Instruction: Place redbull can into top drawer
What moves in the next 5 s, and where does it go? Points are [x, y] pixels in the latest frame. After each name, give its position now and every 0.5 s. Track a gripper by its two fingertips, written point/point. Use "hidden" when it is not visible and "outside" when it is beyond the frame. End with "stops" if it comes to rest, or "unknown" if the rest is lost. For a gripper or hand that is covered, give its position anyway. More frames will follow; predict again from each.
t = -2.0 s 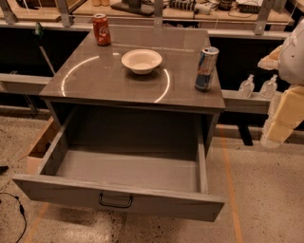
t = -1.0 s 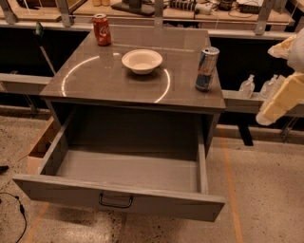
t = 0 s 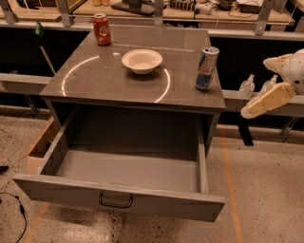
blue and silver Red Bull can: [207, 69] [207, 69] [207, 69] [207, 69] [207, 69] [207, 69] [207, 69] [206, 65] [203, 65] [198, 67] [189, 76]
robot gripper: [245, 113]/[266, 63] [239, 103]/[267, 60] [234, 93]/[268, 57] [226, 86]/[264, 57] [215, 85]/[247, 62] [205, 82]/[231, 60] [197, 76]/[211, 61] [197, 69]/[208, 56] [194, 68]/[204, 56] [190, 71]/[200, 58] [180, 79]/[190, 66]

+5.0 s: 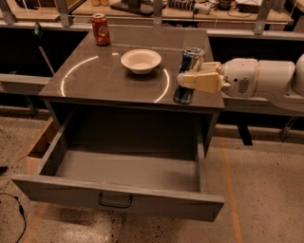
blue and silver Red Bull can: [189, 76] [174, 95] [159, 113] [155, 122] [146, 132] [143, 134] [142, 139] [144, 142] [145, 146] [144, 148] [146, 153]
robot gripper: [180, 79]/[190, 66] [165, 99]/[176, 85] [150, 118]/[161, 103] [147, 127]/[158, 112] [138, 139]/[149, 123] [135, 140]/[145, 125] [134, 144]/[143, 130] [136, 147]/[145, 133] [138, 151]/[146, 138] [136, 154]/[144, 140] [134, 162]/[150, 136]

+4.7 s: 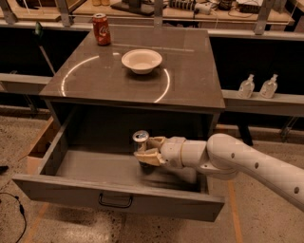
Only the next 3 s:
blue and silver Red Bull can: [143, 149] [147, 155] stops
robot gripper: [136, 154]/[144, 141] [133, 166]/[152, 133] [139, 166]/[164, 122] [150, 159]/[176, 114] [160, 155]/[177, 122] [176, 151]/[181, 128] [205, 141]/[199, 122]

